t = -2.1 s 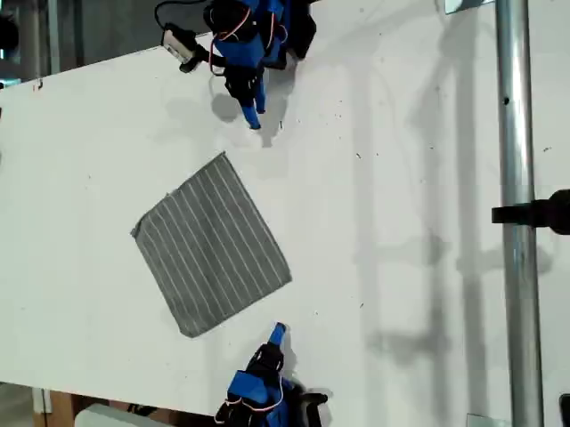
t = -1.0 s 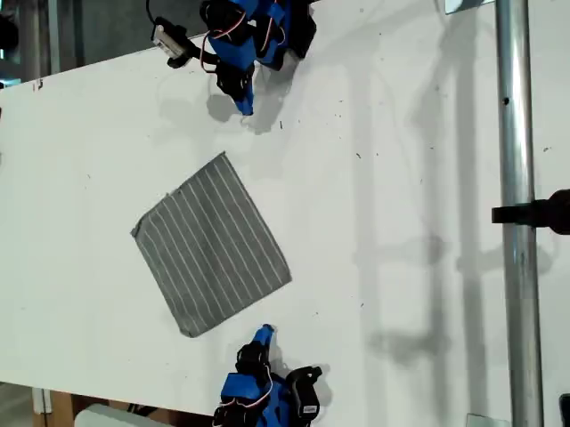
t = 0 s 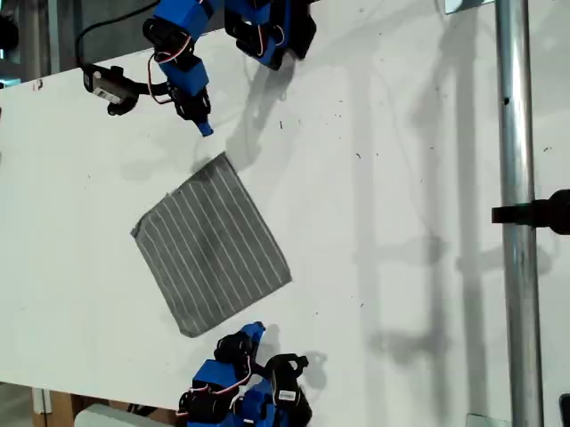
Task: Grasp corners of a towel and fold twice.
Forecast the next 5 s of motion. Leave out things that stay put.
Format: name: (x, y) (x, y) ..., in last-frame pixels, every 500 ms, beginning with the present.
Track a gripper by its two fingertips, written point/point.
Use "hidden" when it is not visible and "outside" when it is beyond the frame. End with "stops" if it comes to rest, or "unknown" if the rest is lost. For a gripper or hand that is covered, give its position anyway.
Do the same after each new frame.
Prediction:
gray striped towel: (211, 246) (211, 246) (211, 246) (211, 246) (211, 245) (209, 243) (208, 243) (206, 243) (208, 242) (236, 239) (263, 236)
robot's left gripper: (257, 320)/(257, 320) (253, 305)/(253, 306) (257, 306)/(256, 328) (257, 307)/(256, 330) (257, 306)/(256, 328) (251, 295)/(250, 319) (259, 275)/(255, 299) (269, 266)/(264, 290) (269, 262)/(269, 264) (277, 268)/(277, 268) (320, 283)/(320, 284)
robot's right gripper: (206, 133)/(206, 133) (183, 150)/(182, 149) (189, 149)/(178, 134) (200, 163)/(188, 149) (217, 165)/(209, 157) (217, 167)/(217, 167) (217, 167)/(217, 167) (217, 167)/(217, 167) (217, 167)/(217, 167) (229, 165)/(228, 165) (276, 159)/(276, 159)

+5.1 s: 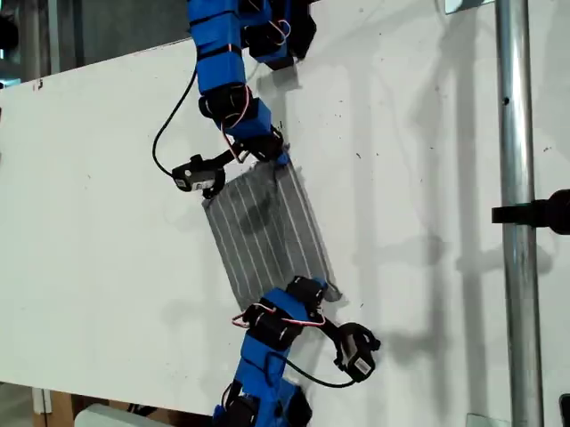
gray striped towel: (270, 235) (241, 246) (230, 253) (228, 255) (227, 254) (226, 251) (230, 247) (230, 247) (230, 247) (231, 243) (235, 224)
robot's left gripper: (321, 286)/(321, 287) (254, 292)/(254, 293) (228, 311)/(228, 311) (248, 305)/(248, 306) (251, 310)/(250, 319) (258, 332)/(257, 354) (259, 349)/(263, 369) (265, 332)/(265, 332) (278, 324)/(278, 324) stops
robot's right gripper: (277, 162)/(277, 162) (203, 189)/(203, 189) (176, 196)/(176, 196) (215, 191)/(215, 190) (213, 190)/(213, 189) (211, 172)/(205, 158) (201, 144)/(197, 127) (235, 112)/(239, 97) (234, 114)/(239, 96) (207, 157)/(205, 135) (213, 188)/(215, 166)

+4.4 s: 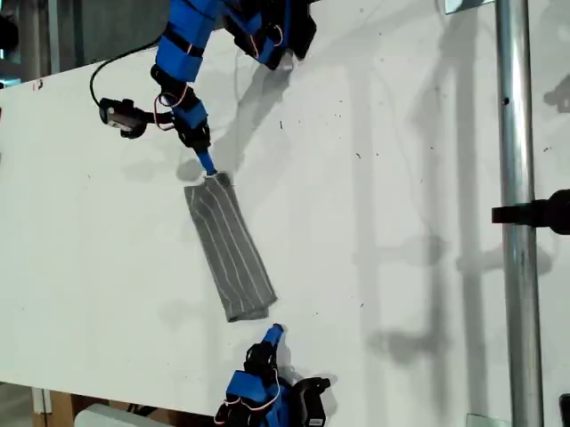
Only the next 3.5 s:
gray striped towel: (230, 247) (234, 228) (239, 209) (244, 192) (251, 190) (252, 197) (253, 203) (254, 207)
robot's right gripper: (206, 150)/(204, 128) (210, 179)/(212, 157) (225, 200)/(225, 194) (226, 127)/(226, 126) (244, 190)/(243, 189) (246, 220)/(242, 200) (211, 171)/(211, 171) (249, 114)/(249, 113)

